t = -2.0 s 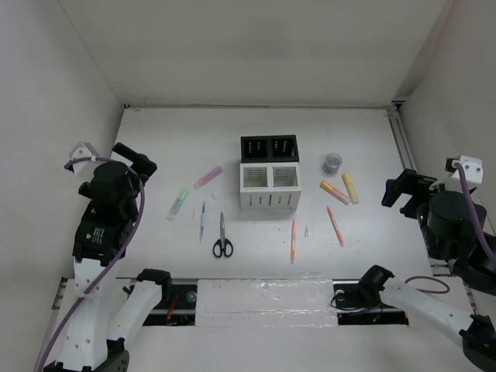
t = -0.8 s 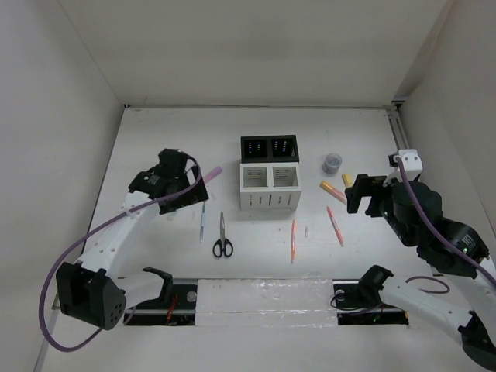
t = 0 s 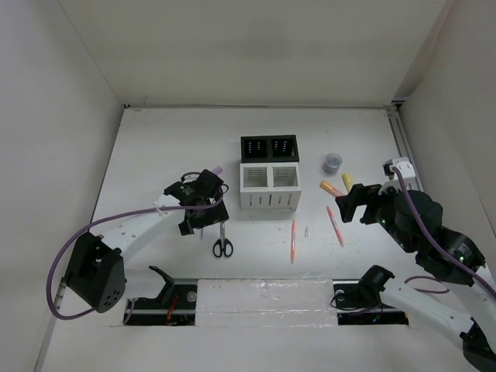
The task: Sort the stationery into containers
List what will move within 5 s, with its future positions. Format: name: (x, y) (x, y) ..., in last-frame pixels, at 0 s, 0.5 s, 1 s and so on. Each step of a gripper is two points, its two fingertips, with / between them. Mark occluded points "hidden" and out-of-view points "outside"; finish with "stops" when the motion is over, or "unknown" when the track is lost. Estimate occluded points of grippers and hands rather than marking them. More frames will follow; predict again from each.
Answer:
blue pen: (202, 222) (202, 222) (202, 222) (202, 222) (205, 220) (205, 219) (207, 217) (207, 215) (214, 202) hidden (199, 188)
robot's left gripper: (193, 231)/(221, 221) (192, 227)/(212, 217) (194, 226)/(212, 218) (196, 228)/(210, 222) (201, 225)/(209, 221) (204, 222)/(208, 221) (208, 219)/(210, 218) (207, 223)/(209, 222) (220, 200)/(222, 200) (199, 191)/(201, 191) (198, 192)/(201, 192)
robot's right gripper: (337, 196)/(367, 191) (332, 197)/(361, 190) (332, 198)/(361, 191) (332, 198)/(361, 191) (332, 198)/(360, 191) (332, 198)/(360, 192) (332, 199)/(360, 192) (327, 201)/(355, 195) (314, 203)/(342, 203) (306, 221)/(329, 223) (305, 220)/(319, 222)

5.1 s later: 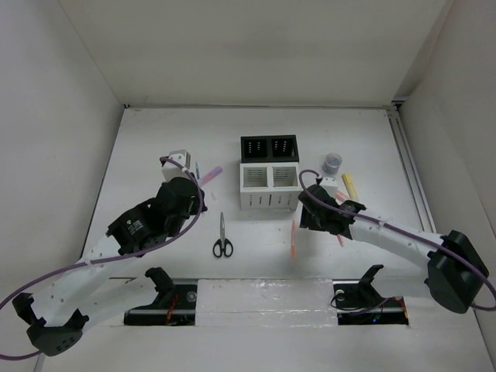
blue pen: (199, 188) (201, 188) (202, 188) (202, 188) (216, 189) (232, 192) (255, 202) (259, 203) stops
clear pen cap: (306, 231) (306, 231) (306, 231) hidden hidden (305, 182) (289, 153) (280, 154) (274, 161) (269, 167) (268, 168)
robot's left gripper: (199, 192)/(202, 192) (201, 192)/(203, 192) (202, 192)/(204, 192) (202, 192)/(205, 192) (203, 192)/(205, 192) (237, 196)/(239, 196) (257, 207)/(259, 208) stops
robot's right gripper: (304, 221)/(317, 222) (303, 224)/(314, 225) (305, 227)/(313, 228) (308, 228)/(309, 228) (310, 225)/(310, 225) (303, 172)/(303, 172) (289, 142)/(289, 142) (281, 149)/(281, 149) (275, 155)/(275, 155) (271, 160)/(271, 160) (272, 161)/(272, 161)

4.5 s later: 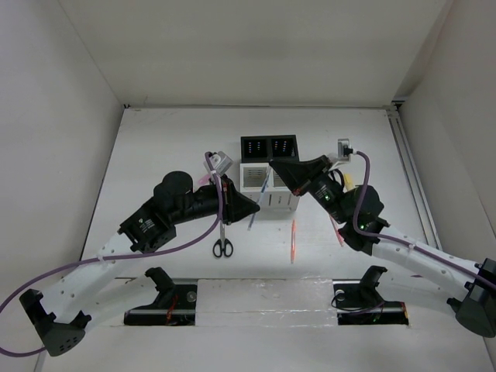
clear pen cap: (269, 167) (268, 168) (267, 169) (265, 172) (263, 173) (261, 173) (259, 174) (259, 176) stops
robot's right gripper: (271, 161)/(271, 161) (272, 161)/(272, 161) (270, 162)/(270, 162) (266, 164)/(266, 164) (264, 165)/(264, 165) (262, 166)/(262, 166) (259, 168)/(260, 168) (260, 171)/(260, 171) (256, 173)/(257, 173) (254, 175)/(254, 175) (254, 177)/(254, 176)

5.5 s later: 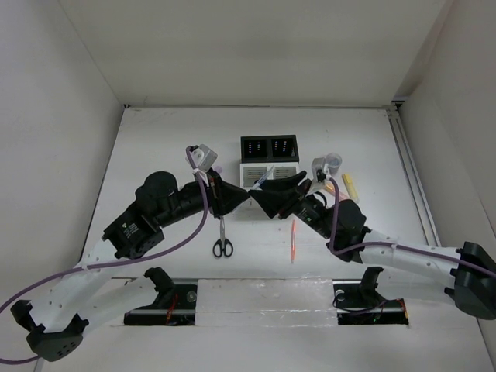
blue pen: (255, 185) (236, 219) (225, 221) (232, 207) (233, 206) (233, 206) (233, 206) (233, 206) (233, 206) (231, 206) (224, 202)
clear pen cap: (270, 170) (243, 232) (240, 229) (246, 215) (246, 215) (246, 215) (246, 215) (246, 215) (246, 215) (244, 216) (238, 212)
robot's left gripper: (247, 191)/(248, 192) (251, 180)/(252, 181) (209, 177)/(232, 173) (209, 193)/(235, 177) (217, 202)/(236, 182) (216, 204)/(229, 187) (221, 205)/(231, 193) (222, 204)/(229, 197) (224, 202)/(228, 197) (224, 200)/(226, 199) (214, 203)/(215, 202)
robot's right gripper: (248, 192)/(254, 183) (248, 197)/(248, 197) (256, 195)/(265, 188) (258, 201)/(267, 193) (271, 197)/(280, 189) (271, 198)/(280, 191) (271, 203)/(280, 195) (272, 204)/(281, 197) (275, 206)/(284, 199) stops

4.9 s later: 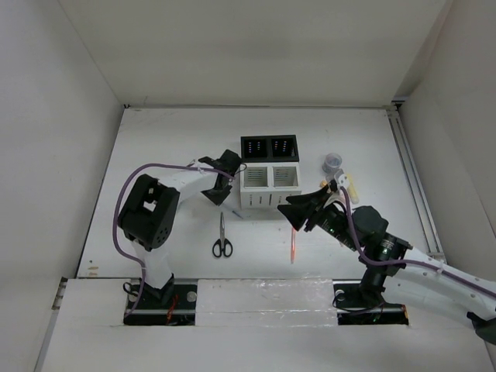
blue pen: (226, 206) (220, 191) hidden hidden hidden hidden hidden hidden hidden (250, 148) (250, 148)
clear pen cap: (239, 216) (233, 202) hidden hidden hidden hidden hidden hidden hidden hidden hidden
robot's left gripper: (219, 202)/(220, 200) (210, 183)/(211, 182) (201, 135)/(203, 134) (238, 120)/(240, 119) (249, 107)/(251, 106) (252, 114)/(254, 114) (252, 126)/(254, 125) (252, 137)/(263, 134) (249, 138)/(279, 131) (198, 147)/(229, 129) (183, 195)/(213, 181)
robot's right gripper: (277, 205)/(286, 198) (274, 206)/(283, 199) (275, 205)/(283, 198) (293, 195)/(301, 189) (295, 196)/(305, 191) (299, 197)/(311, 191) (298, 198)/(310, 192) (297, 199)/(309, 192) (296, 198)/(310, 192) (294, 202)/(321, 199) (293, 226)/(317, 226)

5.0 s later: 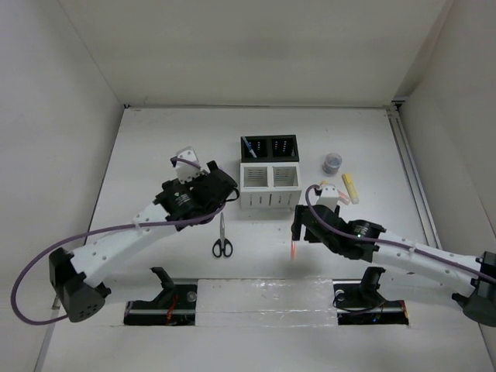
orange pen: (293, 241) (293, 241) (293, 241) (292, 243) (288, 247) stops
robot's left gripper: (185, 197)/(215, 183) (194, 208)/(222, 194) (190, 210)/(217, 195) (188, 209)/(215, 193) (185, 209)/(208, 192) (184, 206)/(205, 192) (186, 212)/(206, 200) (189, 213)/(204, 204) (192, 211)/(201, 206) (196, 209)/(198, 207) (199, 209)/(200, 208)
robot's right gripper: (293, 227)/(316, 227) (290, 236)/(312, 235) (287, 238)/(308, 237) (290, 240)/(293, 240) (287, 249)/(287, 249) stops

